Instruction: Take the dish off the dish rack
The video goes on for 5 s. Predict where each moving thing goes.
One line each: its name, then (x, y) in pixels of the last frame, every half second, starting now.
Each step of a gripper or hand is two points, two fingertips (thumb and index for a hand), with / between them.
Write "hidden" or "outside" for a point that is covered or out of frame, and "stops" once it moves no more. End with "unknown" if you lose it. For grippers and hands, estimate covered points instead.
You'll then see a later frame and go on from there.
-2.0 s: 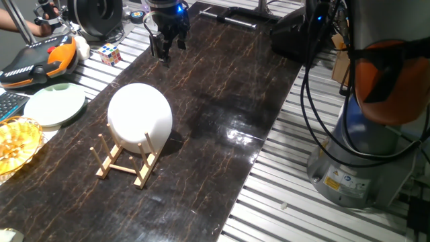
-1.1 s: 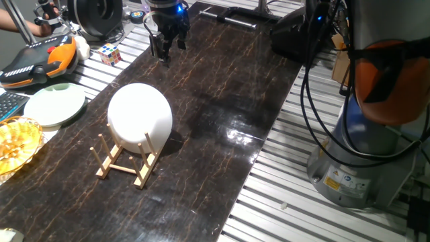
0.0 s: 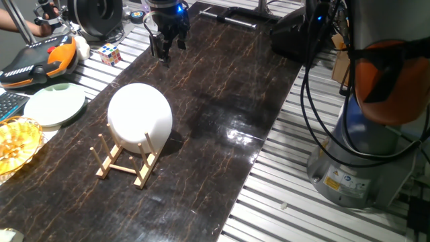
human hand: (49, 24)/(56, 10) (49, 24)/(56, 10) (48, 23)/(56, 9) (48, 23)/(56, 9) (48, 23)/(56, 9) (48, 23)/(56, 9) (48, 23)/(56, 9) (48, 22)/(56, 9) (47, 19)/(54, 7) (45, 14)/(52, 4) (42, 9)/(49, 2)
gripper: (166, 65)/(183, 48) (172, 65)/(179, 53) (176, 61)/(177, 58) stops

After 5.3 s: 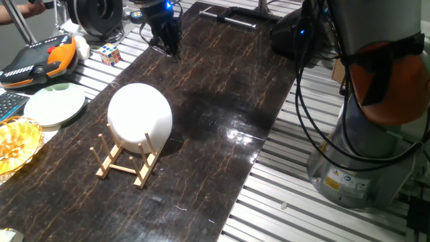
human hand: (41, 6)/(47, 1) (39, 4)/(45, 1) (38, 3)/(44, 1) (37, 3)/(43, 1) (36, 4)/(42, 1) (34, 7)/(40, 2) (32, 7)/(39, 2) (32, 5)/(39, 1) stops
gripper: (176, 60)/(176, 60) (172, 62)/(172, 62) (166, 66)/(166, 66) (167, 62)/(167, 62) (160, 66)/(160, 66) (153, 70)/(153, 70) (151, 72)/(151, 72) (150, 72)/(150, 72) (150, 72)/(151, 72) (148, 72)/(152, 72) (139, 74)/(150, 72)

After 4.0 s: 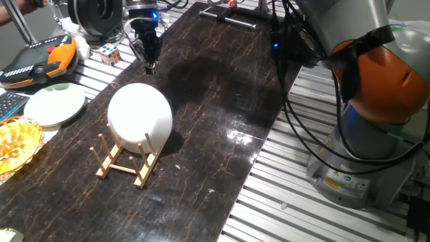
human hand: (32, 3)/(39, 1) (31, 3)/(38, 1) (30, 4)/(36, 1) (29, 5)/(35, 1) (27, 6)/(34, 2) (26, 7)/(33, 3) (26, 7)/(33, 3) stops
gripper: (150, 72)/(150, 72) (146, 73)/(151, 71) (138, 75)/(149, 73) (135, 85)/(147, 83) (133, 87)/(145, 85) (131, 89)/(143, 87) (129, 91)/(140, 89) (131, 91)/(137, 90) (130, 91)/(135, 91) (130, 90)/(134, 91) (127, 90)/(132, 90)

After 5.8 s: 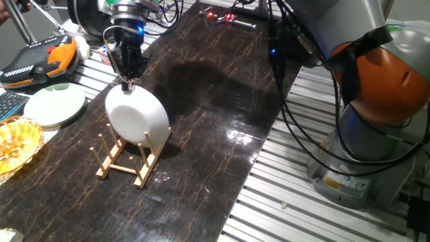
white dish: (137, 116) (138, 112) (139, 109) (140, 106) (143, 102) (147, 93) (150, 88) (155, 78) (157, 69) (158, 63) (164, 64)
wooden dish rack: (133, 148) (134, 147) (136, 147) (137, 146) (138, 145) (140, 143) stops
gripper: (127, 90)/(129, 90) (125, 90)/(126, 90) (123, 89)/(124, 89) (123, 81)/(124, 81) (125, 76)/(126, 76) (130, 65)/(131, 65) (135, 60)/(135, 60) (140, 50)/(140, 50) (142, 44)/(143, 44) (147, 48)/(148, 48) (156, 51)/(157, 51)

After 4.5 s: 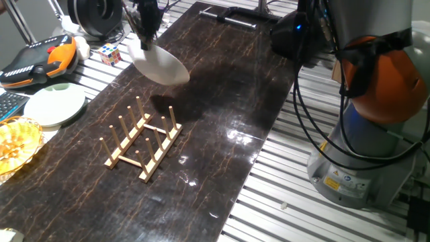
white dish: (158, 63) (164, 64) (170, 64) (174, 66) (177, 67) (178, 67) (178, 70) (178, 74) (177, 75) stops
gripper: (147, 47)/(147, 47) (156, 51)/(156, 51) (161, 55)/(161, 55) (164, 62)/(164, 61) (164, 68)/(164, 68) (165, 71)/(165, 71) (165, 74)/(165, 73) (165, 77)/(165, 77) (165, 79)/(165, 79) stops

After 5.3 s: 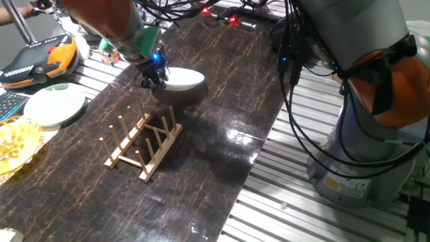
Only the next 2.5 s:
human hand: (37, 9)/(44, 3) (36, 9)/(43, 2) (36, 8)/(43, 2) (34, 5)/(40, 1) (32, 3)/(38, 1) outside
gripper: (163, 83)/(164, 79) (161, 90)/(163, 85) (160, 92)/(162, 87) (155, 79)/(155, 79) (152, 71)/(152, 71) (151, 66)/(151, 66)

